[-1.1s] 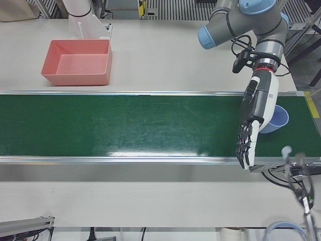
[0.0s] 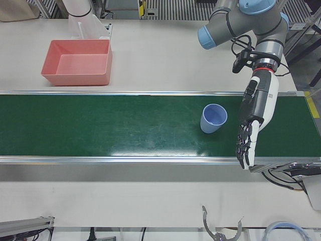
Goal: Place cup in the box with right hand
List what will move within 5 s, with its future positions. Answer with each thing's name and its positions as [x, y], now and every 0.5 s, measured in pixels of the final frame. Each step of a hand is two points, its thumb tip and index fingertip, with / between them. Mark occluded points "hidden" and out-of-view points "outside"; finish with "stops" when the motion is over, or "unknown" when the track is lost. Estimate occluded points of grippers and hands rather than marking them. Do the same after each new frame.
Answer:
blue plastic cup: [213, 118] [187, 118] [160, 118] [131, 118] [101, 118] [76, 117] [56, 117] hidden hidden hidden hidden

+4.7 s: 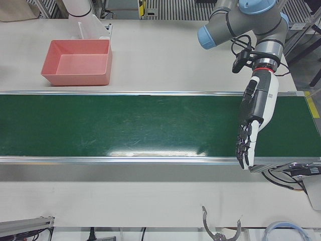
blue plastic cup: hidden hidden hidden hidden hidden [20, 42] [49, 54] [72, 58] [77, 58] stops
left robot hand: outside outside outside outside outside [27, 31]/[27, 49] [44, 34]/[41, 55] [37, 30]/[33, 56] outside outside outside

